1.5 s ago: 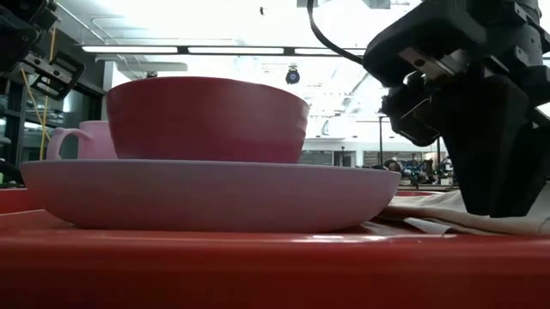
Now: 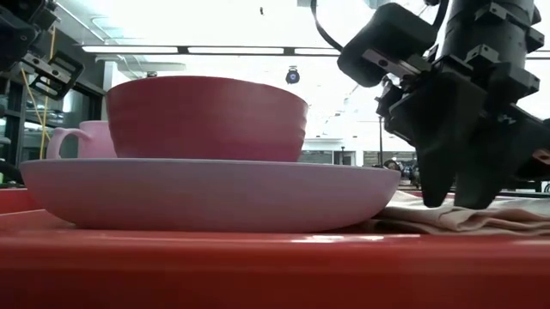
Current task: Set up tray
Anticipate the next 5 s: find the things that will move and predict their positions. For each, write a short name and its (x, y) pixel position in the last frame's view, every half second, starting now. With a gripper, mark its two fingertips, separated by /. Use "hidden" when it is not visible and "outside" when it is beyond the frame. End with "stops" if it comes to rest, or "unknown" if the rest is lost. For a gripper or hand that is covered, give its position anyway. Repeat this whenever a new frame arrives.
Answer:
robot's right gripper: (434, 203)/(455, 214) (429, 197)/(450, 209) (436, 194)/(458, 207) (442, 162)/(465, 176) (457, 149)/(478, 161) (400, 170)/(415, 178) (374, 181)/(386, 187) (370, 186)/(381, 189) (380, 189)/(390, 191) (388, 200)/(397, 201) (399, 207)/(409, 208)

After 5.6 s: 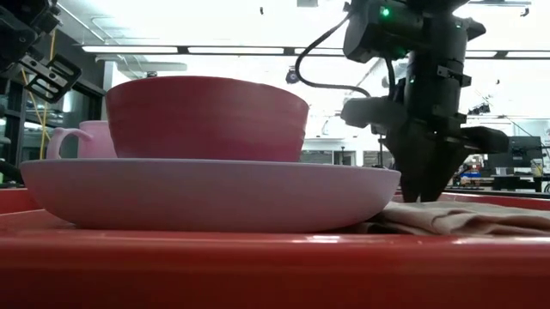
robot's left gripper: outside outside outside (7, 17)/outside (50, 37)/(44, 22) (69, 75)/(66, 62) (60, 52)/(62, 39) outside outside outside outside
robot's right gripper: (411, 205)/(422, 206) (393, 177)/(403, 180) (370, 149)/(380, 153) (334, 125)/(342, 131) (320, 123)/(327, 129) (290, 97)/(295, 104) (291, 101)/(295, 108) (291, 101)/(295, 108) (290, 100)/(294, 106) (300, 114)/(304, 119) (315, 124)/(318, 128)

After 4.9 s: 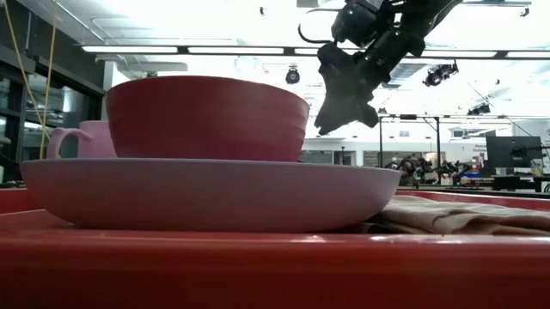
robot's right gripper: (315, 126)/(318, 130) (317, 112)/(321, 116) (323, 86)/(326, 91) (335, 80)/(338, 84) stops

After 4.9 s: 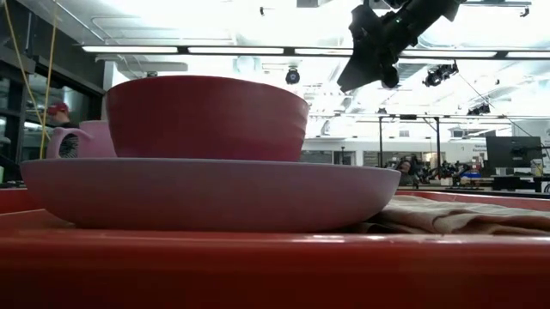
metal fork with teal handle: hidden (53, 17) (146, 24) (239, 31) (273, 37) (297, 50) (307, 52) (312, 52) (317, 52) (323, 52) (326, 52)
robot's left gripper: outside outside (150, 19)/(150, 19) (248, 26)/(248, 25) (276, 23)/(276, 23) (296, 33)/(296, 33) (308, 36)/(308, 36) (307, 36)/(307, 36) (309, 33)/(309, 33) (312, 30)/(313, 29) (315, 29)/(316, 27)
robot's right gripper: (338, 84)/(340, 88) (337, 79)/(339, 84) (335, 72)/(336, 78) (329, 58)/(330, 65) (316, 35)/(319, 47) (310, 27)/(316, 48) (299, 44)/(307, 66) (298, 54)/(309, 72) (302, 60)/(307, 68) (305, 64)/(305, 64) (308, 63)/(308, 63)

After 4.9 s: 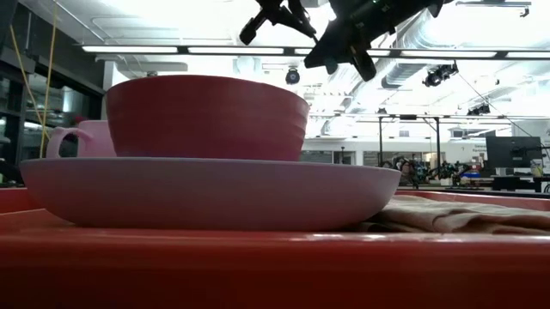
metal fork with teal handle: (325, 52) (330, 49) (321, 58) (319, 61) (319, 63) (320, 66) (323, 69) (330, 68) (344, 61) (349, 54) (357, 46)
robot's left gripper: (314, 30)/(315, 29) (317, 27)/(318, 26) (315, 31)/(326, 17) (313, 33)/(329, 13) (315, 32)/(330, 12) (309, 30)/(323, 13) (282, 43)/(296, 30) (220, 65)/(235, 60) (180, 38)/(194, 35) (152, 13)/(165, 9) (138, 24)/(151, 20)
robot's right gripper: (306, 64)/(306, 64) (311, 62)/(311, 62) (313, 63)/(313, 64) (312, 63)/(312, 63) (315, 67)/(315, 67) (316, 70)/(316, 70) (318, 73)/(318, 73) (324, 70)/(324, 70) (338, 64)/(338, 64) (344, 57)/(344, 57) (355, 43)/(355, 43)

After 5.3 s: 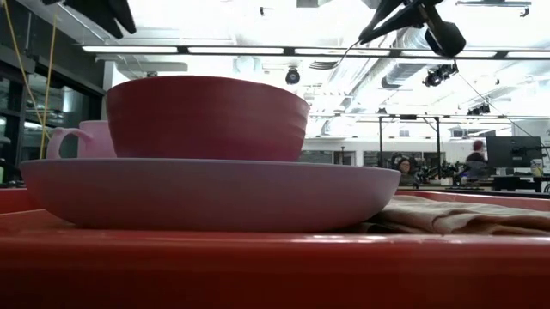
metal fork with teal handle: (363, 41) (380, 61) (396, 81) (412, 101) (416, 113) (407, 86) (404, 57) (400, 28) (397, 9) (394, 6) (392, 4)
robot's right gripper: (359, 41)/(359, 41) (359, 56)/(359, 56) (372, 87)/(372, 87) (415, 110)/(415, 110) (405, 126)/(405, 126) (403, 84)/(403, 84) (406, 45)/(406, 45) (403, 23)/(403, 23) outside outside outside

